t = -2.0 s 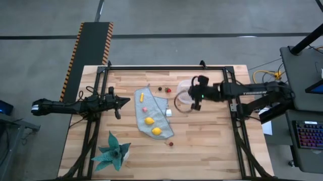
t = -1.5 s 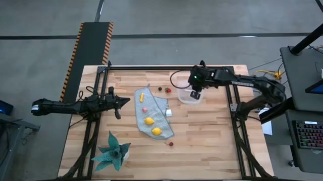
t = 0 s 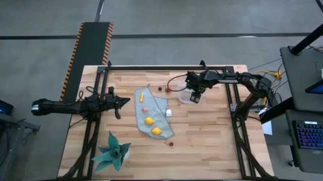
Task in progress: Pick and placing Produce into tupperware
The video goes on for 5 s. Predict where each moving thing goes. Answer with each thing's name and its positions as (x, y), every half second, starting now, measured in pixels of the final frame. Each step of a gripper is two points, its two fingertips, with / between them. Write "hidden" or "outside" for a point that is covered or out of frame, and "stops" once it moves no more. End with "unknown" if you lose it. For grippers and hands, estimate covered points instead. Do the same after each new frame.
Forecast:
robot's right gripper: (195, 95)/(196, 91) (190, 97)/(191, 93) (187, 123)/(186, 118) (180, 138)/(178, 131) (175, 148)/(174, 139) (173, 150)/(171, 141) (172, 148)/(171, 140) (171, 150)/(170, 142) (170, 150)/(169, 141) (170, 148)/(170, 142) (171, 145)/(171, 144)

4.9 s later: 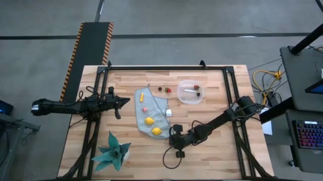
robot's right gripper: (171, 145)/(171, 144) (172, 144)/(172, 144) (181, 120)/(181, 120) (188, 97)/(188, 97) (194, 93)/(194, 93) (195, 97)/(195, 96) (193, 97)/(194, 94) (192, 98)/(195, 92) (193, 97)/(196, 89) (195, 94)/(198, 88) (200, 105)/(201, 97)

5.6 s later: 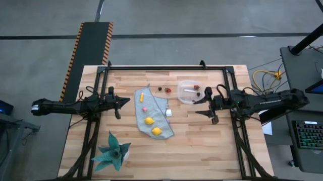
robot's left gripper: (130, 99)/(130, 99) (130, 99)/(130, 99) (128, 96)/(128, 96) (132, 86)/(135, 92) (140, 76)/(145, 81) (139, 81)/(144, 84) (138, 89)/(143, 92) (139, 93)/(144, 96) (141, 95)/(146, 98) stops
robot's right gripper: (195, 111)/(193, 104) (202, 112)/(201, 105) (203, 111)/(201, 104) (202, 107)/(202, 100) stops

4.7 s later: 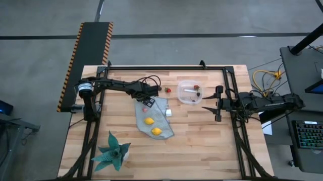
yellow baby corn: hidden hidden hidden hidden hidden hidden hidden (166, 87) (174, 86) (182, 87) (191, 88)
robot's left gripper: (141, 96)/(146, 99) (142, 98)/(145, 99) (144, 98)/(144, 98) (144, 98)/(145, 99) (144, 98)/(145, 99) (144, 98)/(144, 98) (148, 94)/(148, 94) (168, 86)/(168, 86) (173, 83)/(173, 83) (183, 86)/(183, 86) (191, 88)/(191, 88)

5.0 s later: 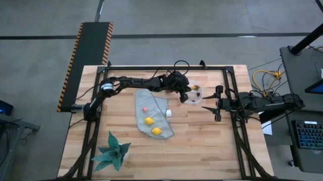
yellow baby corn: (191, 88) (192, 90) (192, 92) (192, 94) stops
robot's left gripper: (191, 88)/(191, 88) (192, 90)/(192, 90) (192, 90)/(192, 90) (191, 89)/(192, 91) (191, 88)/(192, 91) (183, 85)/(184, 88) (162, 82)/(164, 85) (154, 86)/(157, 87) (156, 89)/(159, 90) stops

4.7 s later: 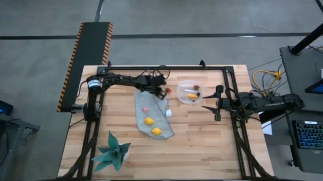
robot's left gripper: (157, 89)/(160, 90) (157, 90)/(160, 92) (159, 91)/(159, 91) (162, 89)/(162, 89) (162, 88)/(162, 88) (163, 89)/(163, 89) (162, 87)/(168, 91) (162, 88)/(168, 92) (163, 88)/(168, 93) (164, 89)/(166, 92) (164, 91)/(165, 92)

